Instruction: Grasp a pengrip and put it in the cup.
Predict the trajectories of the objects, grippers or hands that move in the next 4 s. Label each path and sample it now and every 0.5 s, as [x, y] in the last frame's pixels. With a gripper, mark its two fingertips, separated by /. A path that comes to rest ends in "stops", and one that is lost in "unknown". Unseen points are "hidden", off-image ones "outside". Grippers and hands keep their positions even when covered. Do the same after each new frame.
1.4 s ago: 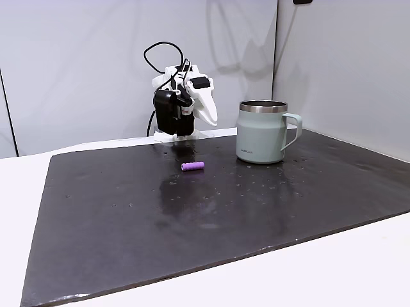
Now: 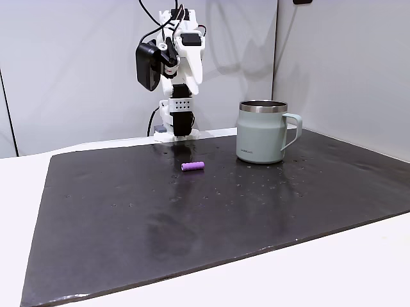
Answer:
purple pen grip: [193, 166] [193, 166] [193, 166] [193, 162] [197, 142] [200, 106] [223, 70] hidden hidden
white robot gripper: [199, 83]/[195, 93] [197, 115]/[194, 121] [195, 147]/[192, 146] [192, 167]/[190, 162] [195, 146]/[192, 142] [197, 108]/[195, 106] [220, 71]/[216, 71] [258, 73]/[244, 78] [273, 71]/[249, 82]

